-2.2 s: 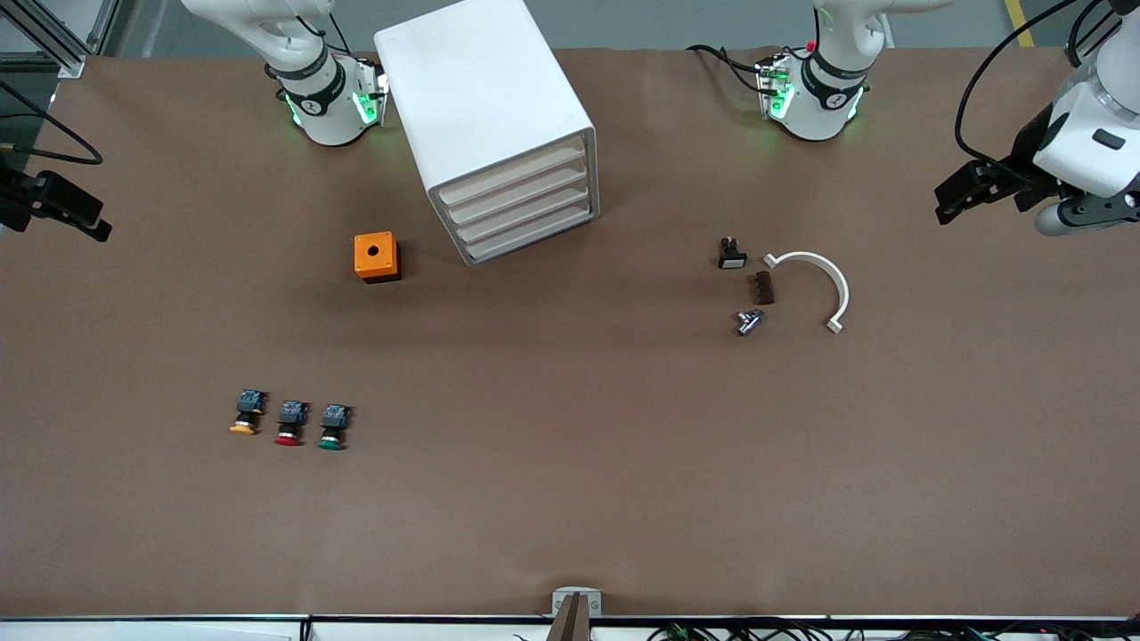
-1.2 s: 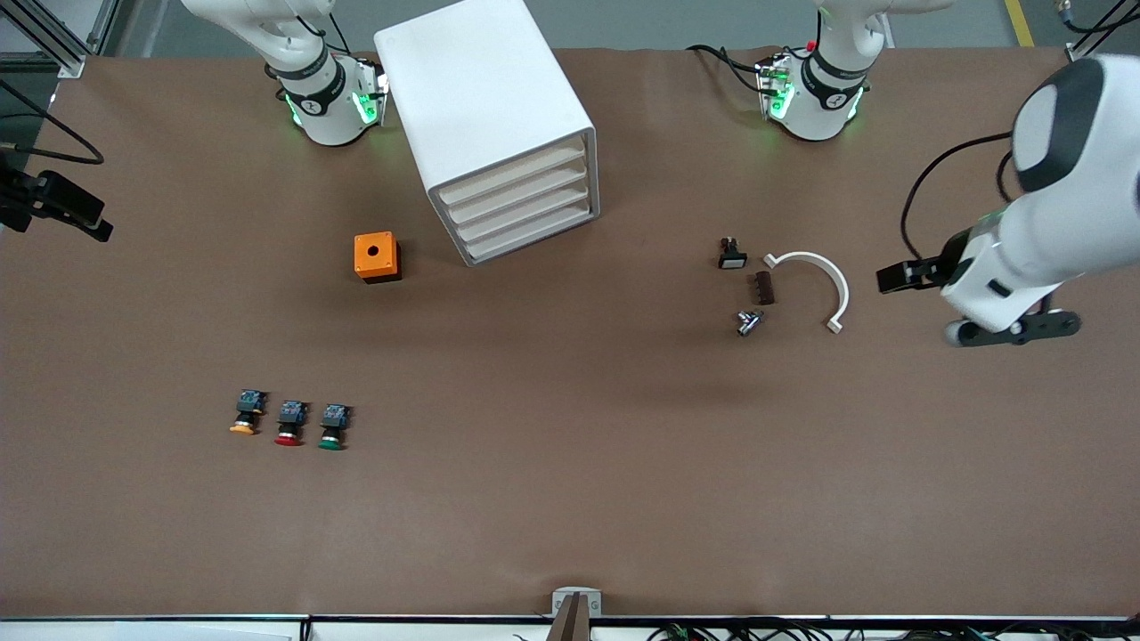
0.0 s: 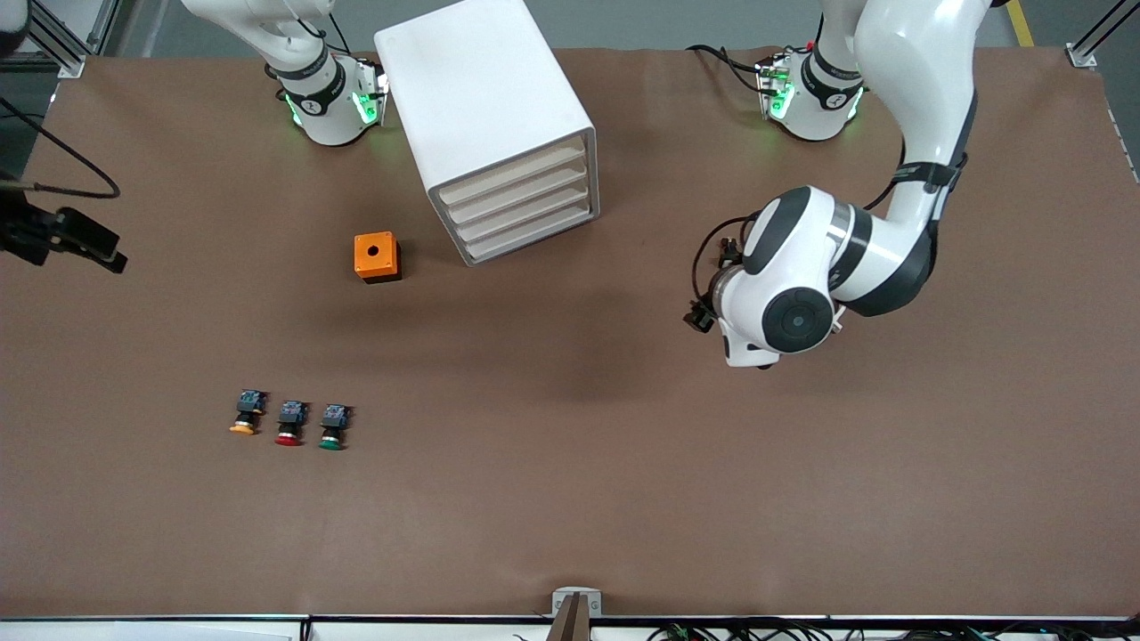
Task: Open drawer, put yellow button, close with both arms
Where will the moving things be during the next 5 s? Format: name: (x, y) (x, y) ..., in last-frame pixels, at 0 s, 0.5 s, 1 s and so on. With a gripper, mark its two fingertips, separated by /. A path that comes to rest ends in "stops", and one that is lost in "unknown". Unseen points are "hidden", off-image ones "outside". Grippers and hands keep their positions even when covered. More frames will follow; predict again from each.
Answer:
yellow push button: (248, 411) (248, 411) (248, 411) (248, 411) (248, 411) (248, 411) (245, 414) (243, 417) (244, 399) (246, 367) (337, 323)
white drawer: (495, 130) (495, 130) (495, 130) (495, 130) (495, 130) (496, 131) (512, 162) (528, 194) (534, 208) stops
robot's left gripper: (697, 300)/(732, 258) (641, 280)/(661, 232) (599, 247)/(597, 200) (562, 217)/(551, 182) (542, 202)/(531, 174) (528, 179)/(520, 160) (527, 179)/(525, 173) (568, 248)/(566, 243) (570, 264)/(566, 251) (614, 305)/(602, 264) (670, 335)/(658, 290)
robot's right gripper: (47, 259)/(120, 266) (146, 352)/(206, 356) (196, 394)/(248, 398) (207, 393)/(253, 400) (225, 394)/(270, 400) (229, 405)/(264, 409) (236, 409)/(256, 411) (235, 410)/(255, 412) (214, 416)/(236, 418) (234, 362)/(256, 371) (335, 293)/(353, 310)

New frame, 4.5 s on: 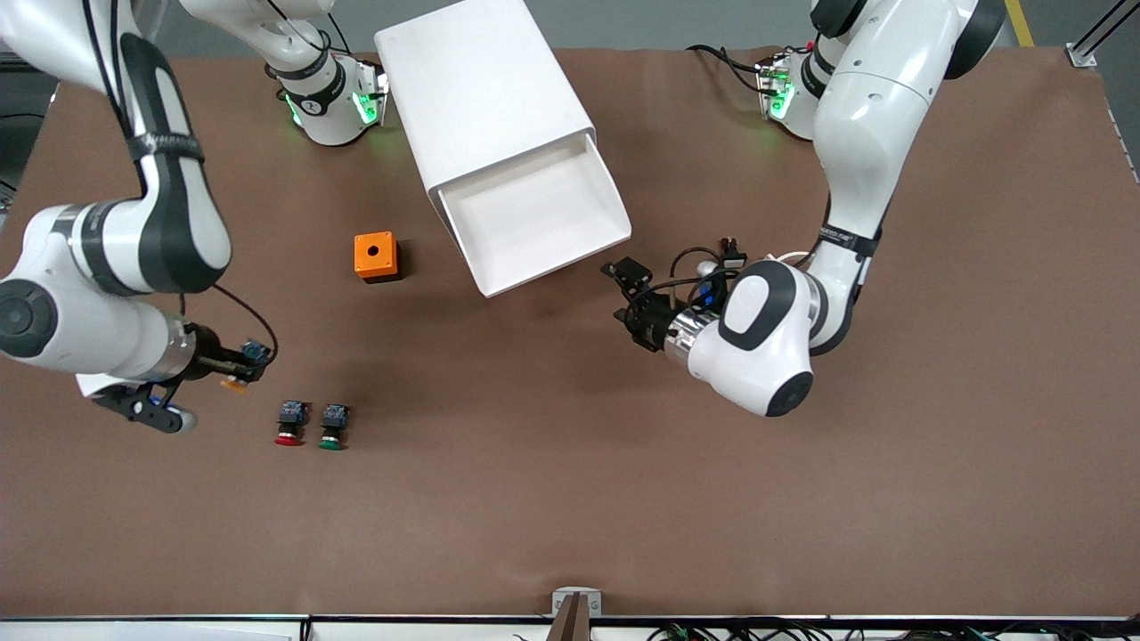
yellow push button: (246, 365) (342, 321) (439, 276) (519, 253) (540, 255) (541, 255) (541, 255) (541, 255) (541, 255) hidden hidden
white drawer: (533, 210) (533, 210) (533, 210) (533, 210) (533, 210) (533, 210) (533, 210) (533, 210) (533, 210) (524, 193) (509, 162)
robot's left gripper: (617, 308)/(605, 267) (672, 336)/(660, 290) (709, 352)/(699, 303) (730, 359)/(729, 305) (761, 367)/(773, 312) (750, 363)/(776, 313) (710, 357)/(748, 315) (643, 340)/(689, 312) (588, 328)/(638, 310) (543, 289)/(591, 270) (509, 236)/(556, 216)
robot's right gripper: (238, 358)/(261, 367) (341, 289)/(360, 307) (457, 241)/(470, 263) (517, 242)/(525, 264) (540, 243)/(547, 266) (536, 231)/(549, 280) (459, 263)/(485, 312) (331, 292)/(374, 329) (181, 297)/(235, 318) (69, 280)/(137, 283) (61, 268)/(129, 272)

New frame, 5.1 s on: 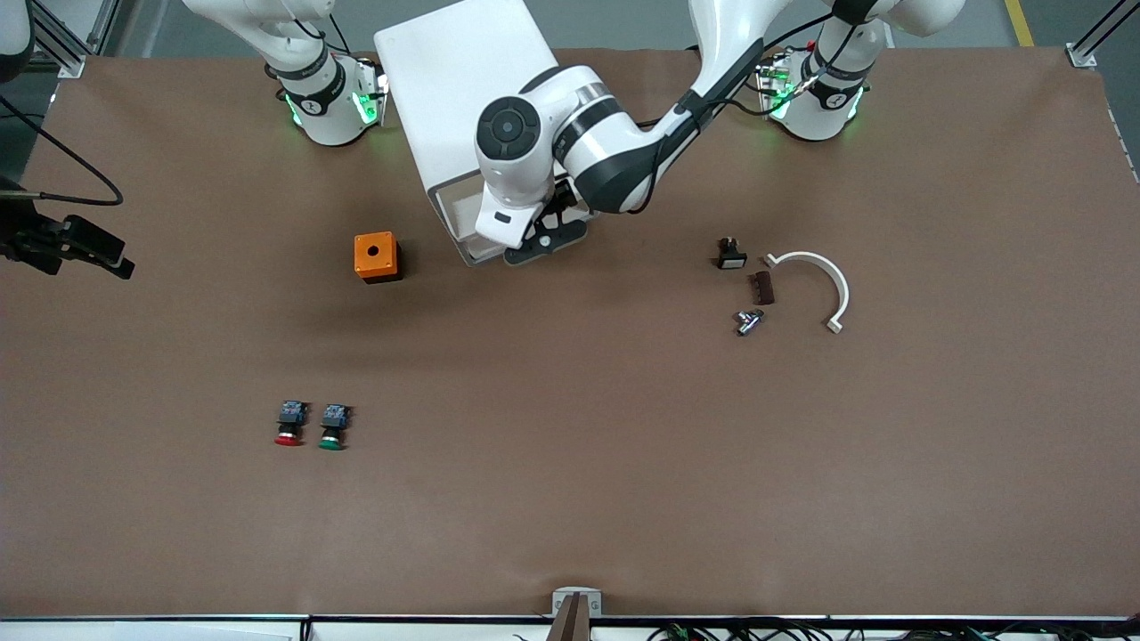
white drawer: (508, 158) (496, 132) stops
robot's left gripper: (506, 231)/(554, 211) (496, 204)/(542, 184) (496, 202)/(541, 179) (584, 308)/(629, 277) (704, 347)/(752, 312) (833, 327)/(891, 296) (922, 286)/(993, 267) (955, 233)/(1031, 219) (938, 200)/(1012, 188) stops

